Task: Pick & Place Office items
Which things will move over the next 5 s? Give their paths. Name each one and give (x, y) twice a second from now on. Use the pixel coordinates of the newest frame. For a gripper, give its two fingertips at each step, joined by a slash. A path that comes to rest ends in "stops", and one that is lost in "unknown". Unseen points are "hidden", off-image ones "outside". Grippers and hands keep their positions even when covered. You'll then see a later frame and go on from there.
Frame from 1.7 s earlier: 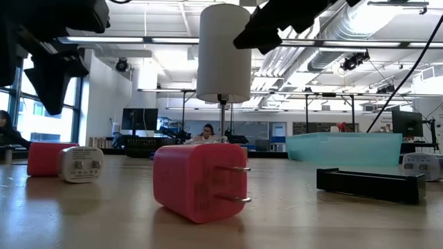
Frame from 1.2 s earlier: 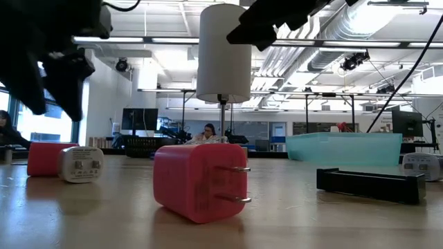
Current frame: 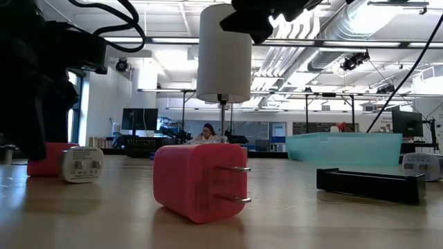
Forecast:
pink wall charger: (53, 159) (53, 159) (59, 159) (66, 156) (103, 101) (140, 40) (151, 23) (156, 27) (160, 31) (179, 33) (196, 34)
robot's left gripper: (62, 154)/(41, 160) (59, 162)/(38, 170) (58, 163)/(42, 170) (59, 167)/(48, 172) (93, 121)/(87, 123) (150, 34)/(148, 40) (152, 31)/(151, 37) (152, 31)/(151, 37) (161, 38)/(163, 44) (178, 37)/(180, 42) (196, 40)/(199, 47)
robot's right gripper: (231, 7)/(221, 26) (231, 7)/(221, 26) (231, 7)/(221, 26) (231, 8)/(222, 27) (212, 6)/(214, 29) outside/(189, 27) (186, 21)/(193, 42) (185, 9)/(194, 49) outside/(192, 43) outside/(192, 43) (180, 0)/(193, 45)

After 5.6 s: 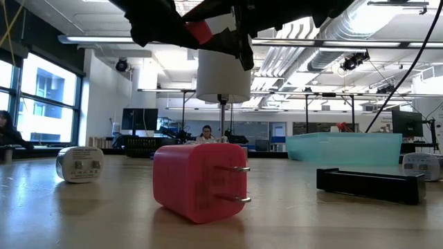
pink wall charger: (197, 34) (198, 36) (199, 38) (215, 46) (280, 66) (329, 90) (336, 123) (327, 141) (324, 147) (324, 151) (324, 153)
robot's left gripper: (195, 39)/(198, 46) (197, 40)/(200, 48) (198, 42)/(201, 48) (197, 46)/(201, 51) (177, 63)/(171, 59) (175, 75)/(164, 60) (172, 75)/(158, 58) stops
robot's right gripper: (185, 20)/(192, 42) (187, 29)/(193, 45) (188, 32)/(193, 47) (192, 37)/(198, 51) (265, 71)/(273, 74) (328, 90)/(338, 87) (323, 133)/(332, 132) (319, 151)/(329, 150) (311, 152)/(322, 152) (311, 153)/(325, 152) (310, 146)/(325, 145)

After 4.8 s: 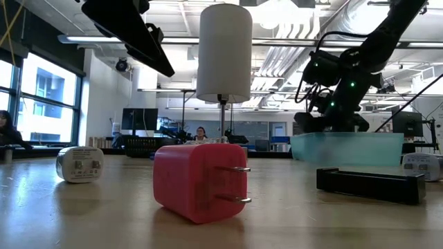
robot's left gripper: (172, 75)/(159, 58) (171, 75)/(158, 59) (170, 76)/(157, 59) (169, 77)/(157, 60) (169, 77)/(158, 60) (162, 82)/(151, 65) (157, 75)/(141, 54) (151, 90)/(127, 63) (128, 63)/(70, 4) (119, 57)/outside (119, 58)/outside
robot's right gripper: (310, 147)/(324, 147) (302, 129)/(315, 133) (293, 49)/(297, 63) (315, 13)/(303, 28) (315, 46)/(299, 57) (303, 15)/(288, 32) (353, 79)/(341, 101) (370, 103)/(360, 133) (348, 112)/(346, 135) (359, 168)/(357, 176) (351, 172)/(352, 182)

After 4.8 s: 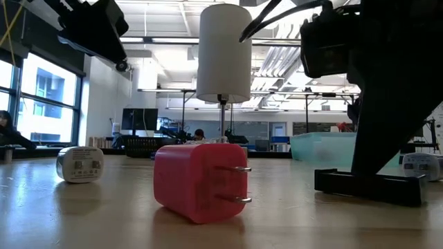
black rectangular holder: (370, 187) (381, 181) (376, 184) (375, 187) stops
robot's left gripper: (119, 57)/outside (119, 58)/outside (119, 58)/outside (119, 58)/outside (119, 58)/outside (119, 58)/outside (115, 57)/outside (110, 54)/outside (110, 54)/outside (110, 54)/outside (115, 55)/outside
robot's right gripper: (353, 173)/(353, 182) (358, 195)/(359, 200) (362, 207)/(363, 209) (365, 211)/(368, 212) (359, 209)/(364, 210) (358, 208)/(362, 209) (363, 211)/(368, 212) (371, 217)/(376, 218) (371, 225)/(379, 225) (370, 224)/(382, 227) (387, 229)/(393, 224)

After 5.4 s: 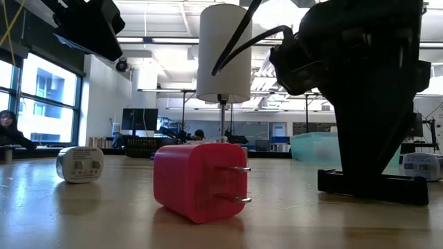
black rectangular holder: (372, 187) (372, 186) (381, 180) (395, 170) (374, 112) (328, 31) (281, 1) (248, 3) (236, 4) (233, 5) (231, 5)
robot's left gripper: (115, 55)/outside (115, 55)/outside (111, 53)/outside (108, 51)/outside (108, 51)/outside (144, 36)/outside (194, 15)/outside (211, 6)/outside (214, 13)/outside (217, 12)/outside outside
robot's right gripper: (383, 232)/(389, 225) (385, 228)/(389, 223) (368, 223)/(371, 216) (373, 189)/(374, 184) (378, 140)/(378, 138) (308, 20)/(311, 28) outside outside/(239, 1) outside outside/(230, 1) (223, 3)/(229, 6)

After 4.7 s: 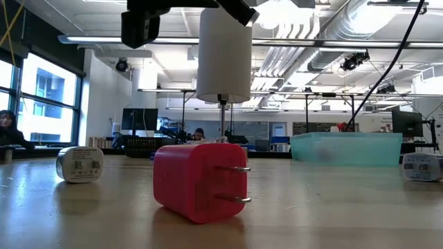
black rectangular holder: (232, 5) (230, 6) (228, 1) (225, 11) (181, 63) (146, 105) (144, 113) (149, 129) (152, 137) (152, 140) (152, 144)
robot's left gripper: (219, 4)/outside outside outside (219, 14)/(223, 1) (181, 70)/(186, 66) (145, 98)/(150, 98) (144, 106)/(148, 106) (146, 122)/(150, 123) (150, 127)/(155, 128) (149, 128)/(153, 128) (146, 129)/(151, 130)
robot's right gripper: outside/(229, 3) (223, 3)/(229, 6) outside/(233, 7) outside outside outside (284, 51)/(286, 53) (283, 55)/(284, 56) (280, 54)/(283, 55) stops

